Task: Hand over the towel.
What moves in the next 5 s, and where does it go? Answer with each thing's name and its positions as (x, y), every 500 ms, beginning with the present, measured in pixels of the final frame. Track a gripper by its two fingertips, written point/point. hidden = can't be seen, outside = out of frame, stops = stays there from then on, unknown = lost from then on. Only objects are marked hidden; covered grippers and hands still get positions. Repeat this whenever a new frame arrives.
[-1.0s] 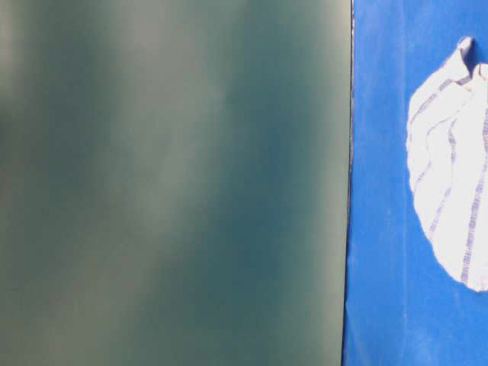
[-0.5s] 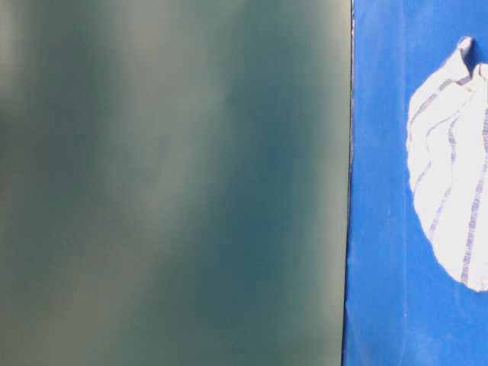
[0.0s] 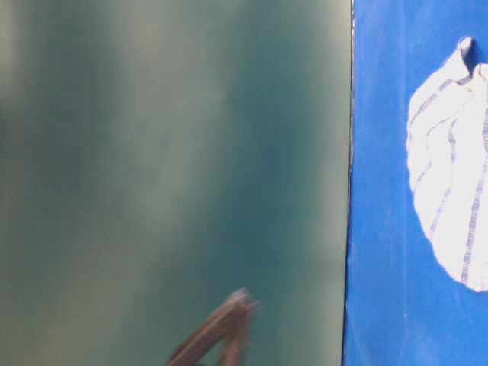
white towel with blue stripes: (456, 169) (457, 168) (423, 179) (355, 199) (257, 214) (232, 203) (226, 201) (230, 286) (219, 283) (202, 235) (184, 167)
left gripper: (254, 304)/(242, 292) (483, 239)/(476, 228) (398, 233)/(391, 226) (279, 231)/(273, 228) (151, 241)/(145, 239) (106, 250)/(99, 249) (92, 252)/(86, 250) (92, 252)/(85, 250) (83, 250)/(79, 251) (75, 267)/(55, 279) (61, 298)/(35, 316)
right gripper: outside outside outside outside outside outside (152, 165)/(167, 162) (180, 286)/(186, 278) (182, 287)/(187, 280) (170, 233)/(175, 226) (151, 159)/(157, 153)

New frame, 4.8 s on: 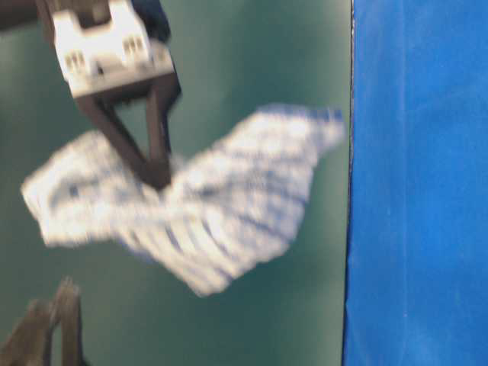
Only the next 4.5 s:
white towel with blue stripes: (191, 195) (171, 111) (239, 105) (380, 159) (436, 167) (432, 175) (432, 179) stops
left gripper: (69, 281)/(37, 303) (46, 331)/(31, 342) (35, 357)/(30, 362) (38, 355)/(33, 360) (38, 355)/(34, 360) (39, 355)/(34, 360) (45, 355)/(39, 359) (50, 355)/(44, 360) outside outside
right gripper: (160, 188)/(165, 181) (134, 102)/(140, 95) (208, 100)/(213, 94) (379, 157)/(380, 151) (455, 162)/(453, 156) (389, 159)/(396, 158) (186, 107)/(198, 105) (110, 57)/(126, 64) outside outside

